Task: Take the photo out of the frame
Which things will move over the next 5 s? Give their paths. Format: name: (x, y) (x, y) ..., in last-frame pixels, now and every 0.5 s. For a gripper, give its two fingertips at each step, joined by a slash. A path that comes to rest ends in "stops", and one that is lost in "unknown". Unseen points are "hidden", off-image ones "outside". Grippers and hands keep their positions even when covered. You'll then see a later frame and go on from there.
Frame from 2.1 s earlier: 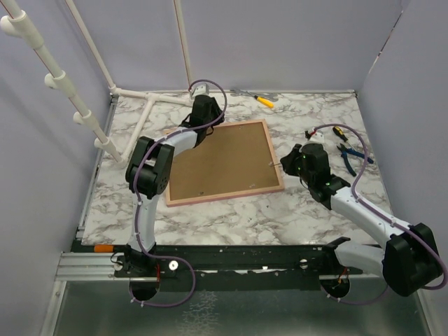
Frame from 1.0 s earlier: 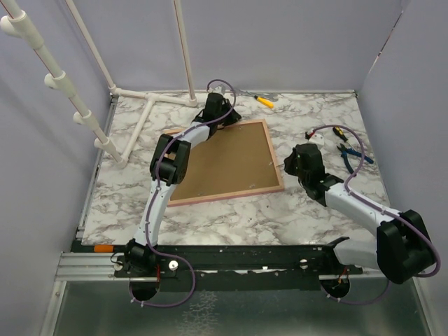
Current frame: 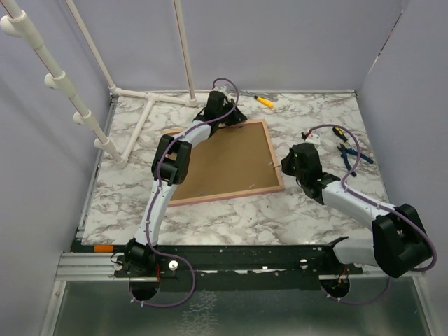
thin clear screwdriver: (286, 163) (285, 161) (284, 158) (284, 156) (283, 156) (288, 149) (296, 147) (301, 150) (303, 158) (302, 162) (297, 159)
robot's left gripper: (245, 118)/(245, 118) (248, 119)/(248, 119) (252, 122)/(252, 122) (254, 125)/(254, 125) (254, 125)/(254, 125) (253, 125)/(253, 125) (243, 114)/(245, 114) (215, 138)/(225, 137) (185, 154)/(207, 147) (171, 169)/(192, 160) (166, 172)/(188, 162)
robot's right gripper: (285, 161)/(287, 161) (283, 158)/(285, 158) (282, 155)/(284, 155) (279, 154)/(281, 154) (278, 154)/(280, 154) (285, 146)/(287, 146) (297, 145)/(299, 145) (304, 149)/(305, 150) (305, 160)/(305, 161) (305, 164)/(306, 167) (304, 159)/(310, 175)

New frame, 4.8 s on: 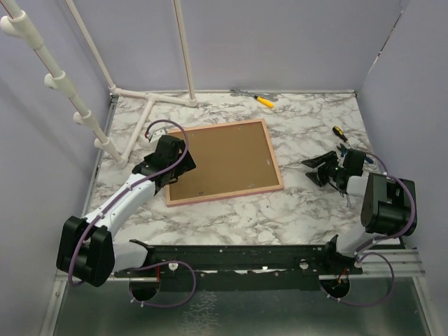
pink picture frame: (220, 160) (220, 160) (220, 160) (220, 160) (220, 160) (220, 160) (225, 161) (233, 160) (233, 160) stops
thin clear screwdriver: (299, 162) (295, 156) (295, 156) (295, 156) (295, 156) (295, 156) hidden hidden hidden hidden (287, 146)
robot's left gripper: (169, 172)/(190, 162) (164, 173)/(186, 163) (163, 175)/(184, 165) (163, 184)/(178, 176) (161, 182)/(174, 175) (158, 183)/(171, 175) (162, 183)/(175, 175) (168, 184)/(183, 171) (180, 195)/(192, 180) (197, 203)/(208, 188) (208, 188)/(230, 186)
robot's right gripper: (303, 163)/(307, 174) (308, 160)/(316, 178) (301, 156)/(313, 167) (274, 154)/(288, 157) (272, 162)/(284, 164) (275, 172)/(284, 173) (279, 173)/(282, 173) (288, 179)/(291, 180) (288, 179)/(290, 180) (285, 181)/(288, 182) (284, 176)/(287, 176)

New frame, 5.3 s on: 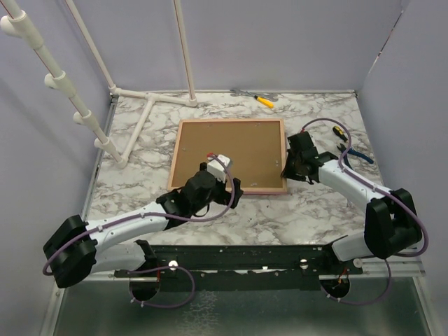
pink picture frame: (230, 155) (229, 155) (227, 154) (226, 154) (223, 154) (220, 155) (220, 154) (222, 154) (226, 152) (233, 149) (237, 147)
robot's left gripper: (222, 180)/(242, 192) (238, 186)/(248, 209) (238, 182)/(245, 204) (239, 182)/(243, 192) (241, 184)/(242, 188) (235, 186)/(237, 190) (234, 187)/(236, 191) (236, 187)/(238, 192) (239, 183)/(246, 195) (257, 176)/(271, 193) (259, 176)/(267, 187)
robot's right gripper: (284, 175)/(287, 175) (282, 174)/(285, 175) (281, 174)/(283, 174) (280, 174)/(282, 175) (279, 168)/(284, 170) (283, 140)/(300, 150) (271, 140)/(282, 149) (266, 144)/(273, 152) (269, 142)/(272, 145) (275, 140)/(277, 143) (277, 141)/(280, 144)

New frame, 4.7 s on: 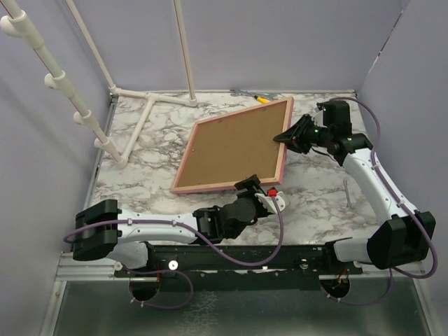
pink picture frame: (235, 148) (238, 147) (241, 147) (243, 143) (244, 134) (246, 126) (239, 129) (237, 132) (228, 147) (223, 157) (223, 161)
coastal landscape photo: hidden hidden hidden hidden hidden hidden (239, 132) (237, 135) (227, 151) (223, 160) (223, 164)
robot's left gripper: (257, 176)/(269, 193) (260, 175)/(266, 184) (263, 175)/(266, 179) (260, 172)/(263, 176) (252, 164)/(257, 168) (241, 152)/(247, 156) (232, 144)/(238, 146) (219, 146)/(224, 147) (197, 165)/(201, 165) (188, 177)/(191, 176) (188, 181)/(191, 180)
robot's right gripper: (276, 140)/(278, 143) (279, 141)/(281, 145) (281, 136)/(288, 143) (302, 116)/(317, 129) (321, 115)/(340, 129) (305, 134)/(323, 146) (291, 147)/(306, 156) (289, 154)/(304, 162) (287, 169)/(299, 176) (276, 180)/(285, 186) (275, 181)/(282, 186)

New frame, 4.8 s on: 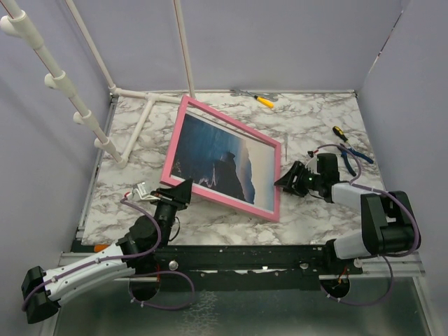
pink picture frame: (223, 160) (225, 162) (226, 165) (227, 168) (227, 171) (227, 171) (227, 171) (228, 170) (230, 169) (241, 169) (244, 171)
coastal landscape photo: (223, 162) (225, 165) (226, 168) (226, 171) (227, 173) (227, 173) (227, 173) (227, 173) (228, 172) (241, 171) (244, 172)
thin clear screwdriver: (286, 146) (286, 146) (286, 146) (287, 146) (287, 146) (287, 146) (287, 146) (287, 146) (287, 146) (297, 146) (302, 145)
robot's left gripper: (188, 180)/(191, 179) (189, 184)/(191, 183) (184, 198)/(192, 193) (177, 203)/(194, 192) (173, 192)/(195, 182) (163, 182)/(185, 171) (167, 177)/(185, 166) (169, 182)/(185, 172) (172, 185)/(181, 179) (194, 197)/(204, 191) (190, 203)/(210, 195)
robot's right gripper: (275, 183)/(283, 189) (275, 180)/(282, 185) (278, 178)/(286, 182) (280, 177)/(287, 181) (280, 175)/(289, 180) (280, 171)/(292, 177) (276, 173)/(289, 178) (275, 166)/(287, 171) (274, 158)/(283, 162) (277, 142)/(289, 148) (271, 137)/(290, 144)

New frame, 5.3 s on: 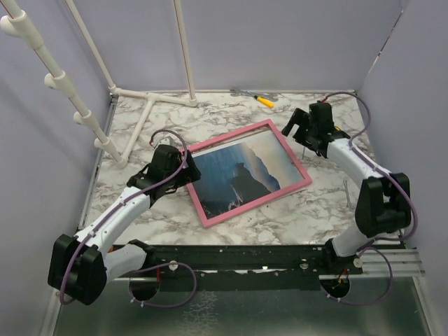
robot's left gripper: (179, 181)/(200, 174) (191, 139)/(211, 135) (194, 130)/(213, 129) (198, 138)/(216, 137) (202, 144)/(219, 143) (191, 164)/(209, 159) (196, 186)/(216, 180) (196, 187)/(216, 181) (192, 181)/(212, 176) (198, 182)/(215, 178) (197, 180)/(208, 177)
robot's right gripper: (283, 132)/(303, 142) (300, 162)/(316, 177) (295, 181)/(308, 197) (288, 182)/(300, 198) (282, 176)/(294, 192) (275, 160)/(289, 173) (269, 141)/(282, 151) (271, 145)/(287, 154) (275, 165)/(293, 173) (272, 175)/(287, 182) (271, 173)/(284, 180)

